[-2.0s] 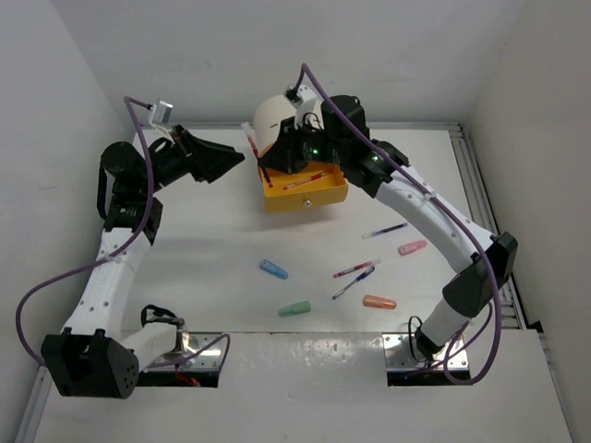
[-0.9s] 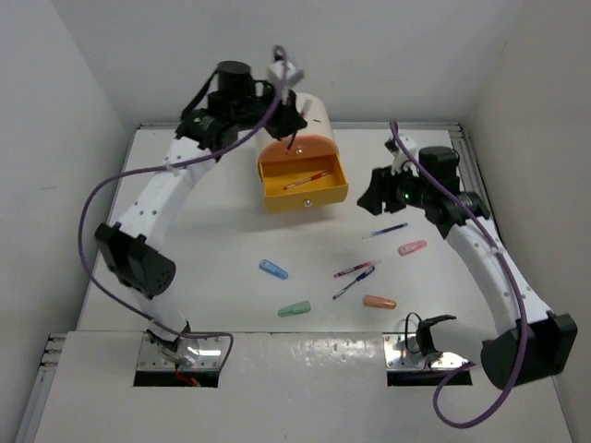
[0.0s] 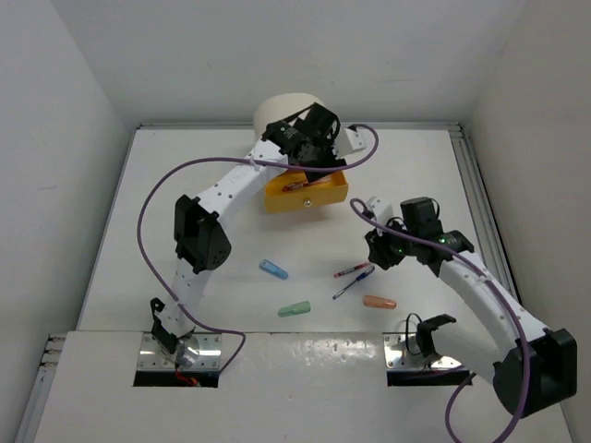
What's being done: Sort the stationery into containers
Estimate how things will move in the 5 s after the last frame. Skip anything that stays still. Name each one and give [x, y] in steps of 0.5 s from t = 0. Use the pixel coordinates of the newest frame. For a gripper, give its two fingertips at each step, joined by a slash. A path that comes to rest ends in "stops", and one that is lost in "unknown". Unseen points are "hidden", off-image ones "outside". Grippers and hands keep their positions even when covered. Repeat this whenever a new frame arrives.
blue ballpoint pen: [354, 282] [354, 282] [354, 282] [354, 282] [354, 282] [354, 282] [354, 282] [355, 279] [324, 251] [315, 252] [309, 250]
robot's left gripper: [311, 154]/[319, 174] [261, 106]/[280, 129] [259, 147]/[274, 166] [257, 147]/[272, 166] [253, 157]/[267, 176] [251, 161]/[265, 181] [252, 163]/[266, 182] [247, 171]/[260, 188] [285, 217]/[292, 234] [306, 239]/[312, 253] [311, 250]/[315, 257]
robot's right gripper: [369, 258]/[377, 249] [349, 280]/[350, 269] [352, 284]/[350, 268] [361, 285]/[357, 270] [361, 285]/[356, 267] [365, 286]/[357, 271] [366, 284]/[361, 274] [363, 278]/[363, 277] [335, 243]/[334, 242] [324, 244]/[324, 242] [320, 243]/[319, 241]

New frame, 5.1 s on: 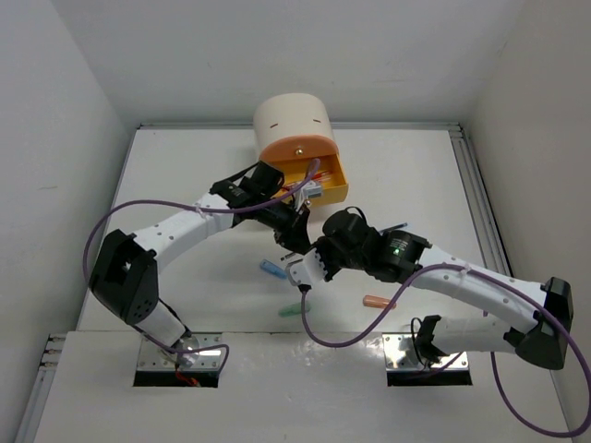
blue ballpoint pen: [307, 249] [309, 153] [300, 165] [295, 191] stops
pink-red gel pen: hidden hidden [353, 261] [353, 261] [353, 261] [351, 258] [335, 249] [304, 242] [300, 244] [297, 157] [291, 161]
robot's left gripper: [313, 254]/[313, 255] [310, 158]/[311, 160] [298, 167]/[299, 171] [296, 156]/[303, 174] [279, 129]/[288, 149] [266, 142]/[275, 158] [273, 187]/[281, 200] [293, 222]/[299, 236] [299, 243]/[301, 250] [294, 168]/[295, 171] [289, 164]/[292, 170]
robot's right gripper: [319, 241]/[318, 239] [357, 252]/[355, 224] [377, 264]/[379, 242] [367, 261]/[365, 246] [359, 259]/[355, 247] [359, 261]/[358, 260] [340, 239]/[340, 238] [307, 237]/[306, 236] [306, 232]/[306, 230] [335, 228]/[333, 212] [377, 234]/[378, 218]

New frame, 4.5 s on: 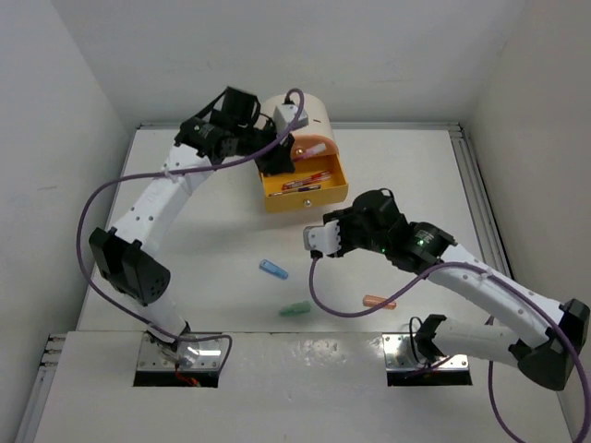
blue pen with clear cap: hidden [385, 231] [385, 231] [385, 231] [384, 227] [382, 216] [339, 180] [300, 162] [289, 150] [293, 129] [302, 160]
robot's left gripper: [294, 168]/[295, 171] [289, 164]/[292, 170] [292, 157]/[301, 173] [288, 152]/[297, 168] [288, 152]/[297, 167] [267, 149]/[279, 165] [252, 134]/[268, 156] [284, 143]/[293, 157] [295, 150]/[296, 151] [306, 127]/[307, 130] [306, 160]/[312, 174]
robot's right gripper: [335, 228]/[334, 212] [377, 234]/[378, 218] [377, 228]/[374, 216] [390, 231]/[386, 221] [393, 233]/[390, 229] [384, 223]/[383, 222] [341, 171]/[342, 170] [292, 172]/[292, 172] [291, 173]/[294, 171] [362, 161]/[366, 160] [362, 177]/[364, 176]

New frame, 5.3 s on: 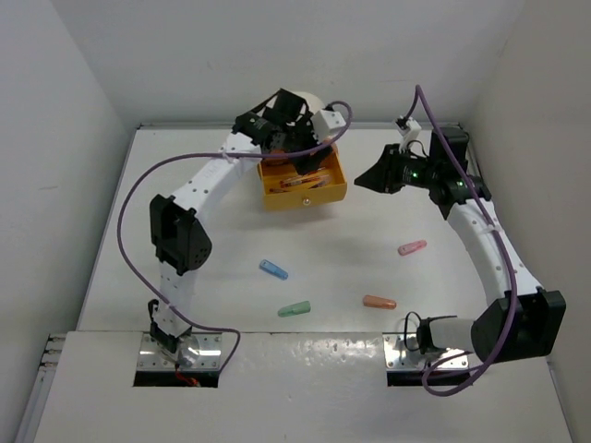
red pen with clear cap: [306, 181] [306, 180] [307, 180] [306, 177] [301, 170] hidden hidden hidden hidden hidden hidden
yellow drawer: [302, 183] [302, 182] [302, 182] [302, 178] [299, 171] [294, 162] [294, 157] stops
robot's left gripper: [306, 148]/[316, 168] [290, 181]/[291, 184] [278, 203]/[278, 203] [274, 200]/[274, 200] [270, 181]/[270, 181] [263, 170]/[263, 170] [262, 160]/[263, 160] [263, 159]/[263, 159] [264, 158]/[265, 159] [246, 152]/[257, 158] [202, 165]/[227, 174]
robot's right gripper: [356, 180]/[359, 179] [352, 180]/[354, 179] [341, 197]/[342, 197] [334, 193]/[334, 194] [329, 180]/[329, 180] [325, 177]/[326, 177] [325, 167]/[327, 167] [325, 164]/[327, 165] [324, 164]/[327, 165] [345, 171]/[351, 167] [323, 242]/[321, 230]

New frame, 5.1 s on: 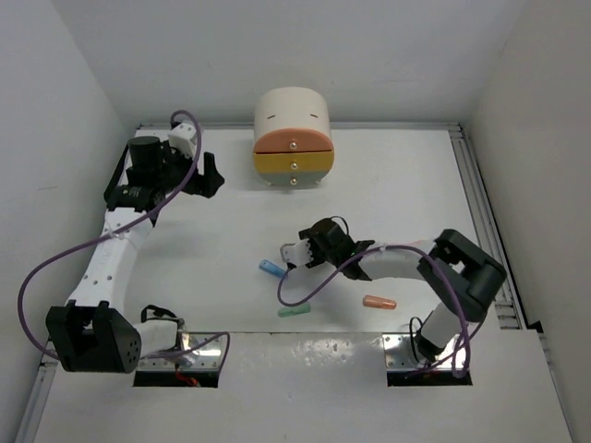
robot's left gripper: [198, 170]/[223, 179] [187, 179]/[211, 184] [188, 189]/[209, 189] [183, 182]/[205, 184] [183, 187]/[205, 188] [183, 188]/[204, 189] [183, 190]/[204, 190] [184, 190]/[205, 190] [186, 190]/[206, 190] [196, 186]/[215, 189] [259, 158]/[269, 165]
robot's right gripper: [323, 240]/[320, 224] [303, 208]/[302, 196] [297, 198]/[296, 188] [297, 202]/[295, 191] [297, 198]/[295, 184] [293, 191]/[292, 180] [293, 187]/[292, 179] [292, 183]/[292, 179] [293, 187]/[293, 184] [294, 193]/[293, 190] [293, 192]/[293, 189]

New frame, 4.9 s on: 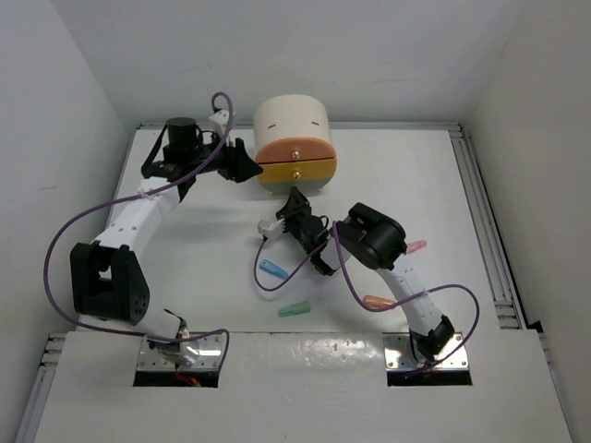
robot's left gripper: [252, 162]/[262, 169] [287, 149]/[297, 155] [294, 149]/[304, 155] [293, 149]/[304, 156] [291, 151]/[304, 158] [289, 152]/[302, 159] [289, 151]/[302, 159] [268, 126]/[289, 145] [253, 226]/[258, 252] [269, 252]/[265, 278] [277, 254]/[272, 276]
robot's right gripper: [293, 192]/[293, 189] [293, 192]/[293, 189] [296, 194]/[296, 191] [297, 204]/[297, 200] [300, 211]/[300, 208] [306, 225]/[305, 216] [307, 231]/[306, 219] [320, 205]/[326, 193] [393, 218]/[411, 204] [397, 246]/[421, 222] [391, 283]/[410, 260]

